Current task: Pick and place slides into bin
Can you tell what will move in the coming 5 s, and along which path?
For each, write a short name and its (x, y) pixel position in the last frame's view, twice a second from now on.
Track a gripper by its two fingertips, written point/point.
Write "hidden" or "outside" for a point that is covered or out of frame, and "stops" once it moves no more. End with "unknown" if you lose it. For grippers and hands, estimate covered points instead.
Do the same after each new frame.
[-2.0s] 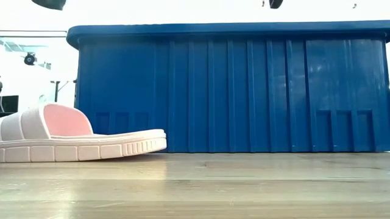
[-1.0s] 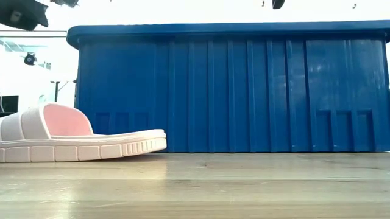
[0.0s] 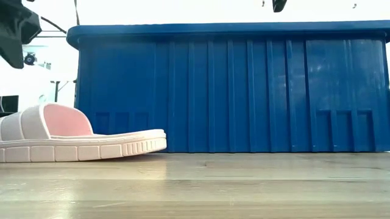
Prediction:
pink slide sandal: (73, 137) (74, 137) (81, 136) (83, 136) hidden hidden hidden (110, 1) hidden hidden hidden
left gripper: (21, 68)/(0, 64) (18, 113)/(0, 113) (44, 111)/(32, 118) (51, 111)/(43, 119) outside outside outside outside outside outside outside

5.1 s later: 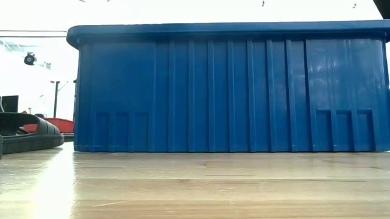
right gripper: outside outside outside outside outside outside (192, 54)/(198, 56) (185, 63)/(191, 65) (177, 75)/(183, 77) (171, 91)/(177, 94) (166, 106)/(173, 109)

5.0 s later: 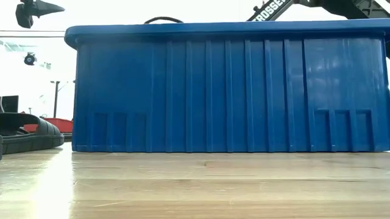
right gripper: (166, 106)/(173, 109) (160, 105)/(182, 108) (163, 77)/(184, 81) (171, 49)/(188, 52) (186, 18)/(194, 22) (202, 9)/(207, 13) (219, 3)/(223, 8) (219, 12)/(223, 18) (213, 25)/(218, 29) (210, 29)/(215, 32) (209, 29)/(214, 33)

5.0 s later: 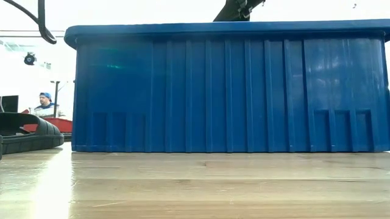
black slide sandal: (1, 147) (1, 147) (38, 132) (34, 145) stops
right gripper: (209, 29)/(214, 33) (210, 28)/(214, 32) (218, 13)/(221, 18) outside outside outside outside outside outside outside outside

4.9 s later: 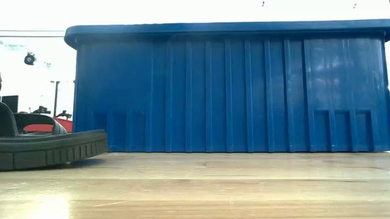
pink slide sandal: hidden hidden hidden hidden hidden hidden (214, 2) hidden hidden (235, 7) (288, 25)

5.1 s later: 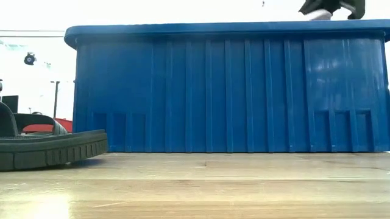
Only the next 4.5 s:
right gripper: (300, 12)/(311, 19) (304, 24)/(313, 29) (307, 36)/(315, 39) (306, 46)/(316, 47) (303, 53)/(325, 53) (301, 54)/(346, 52) (308, 42)/(341, 37) (319, 17)/(328, 16) (339, 29)/(344, 29) (347, 55)/(353, 55)

